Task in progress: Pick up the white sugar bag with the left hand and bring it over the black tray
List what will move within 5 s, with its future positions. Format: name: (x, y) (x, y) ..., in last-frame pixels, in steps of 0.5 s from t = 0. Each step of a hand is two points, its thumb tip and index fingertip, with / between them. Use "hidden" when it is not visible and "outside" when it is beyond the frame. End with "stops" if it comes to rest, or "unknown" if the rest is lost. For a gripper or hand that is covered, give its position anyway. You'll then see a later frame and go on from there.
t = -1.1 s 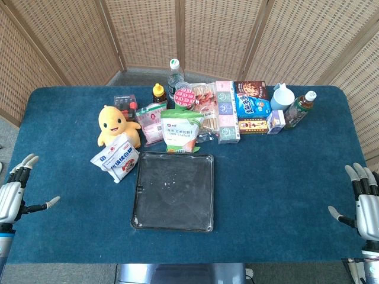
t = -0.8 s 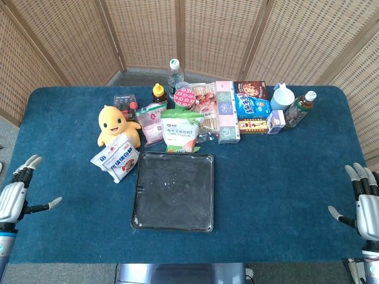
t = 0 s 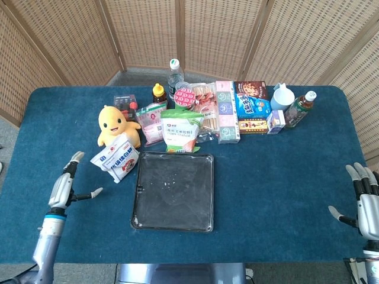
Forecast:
white sugar bag: (117, 158) (117, 158) (117, 158) (117, 158) (118, 158) (119, 159) (118, 158) (117, 156) (115, 156) (117, 162) (124, 171)
left hand: (102, 189)/(83, 154) (112, 186)/(94, 154) (115, 180)/(98, 151) (118, 179)/(100, 149) (124, 178)/(105, 150) (126, 175)/(109, 152) (121, 172)/(108, 155) (115, 170)/(104, 154) (108, 169)/(101, 153) (104, 173)/(103, 156) (105, 178)/(109, 161)

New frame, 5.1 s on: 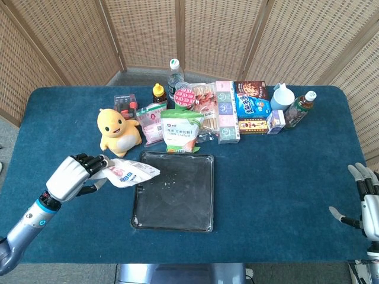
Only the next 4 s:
white sugar bag: (126, 173) (134, 177) (138, 177) (140, 177) (143, 180) (146, 176) (124, 161) (119, 158) (129, 170)
left hand: (106, 179)/(110, 162) (111, 177)/(123, 169) (114, 174)/(133, 172) (119, 175)/(140, 176) (125, 179)/(145, 180) (123, 176)/(137, 169) (111, 169)/(110, 154) (105, 170)/(101, 150) (104, 188)/(97, 144)

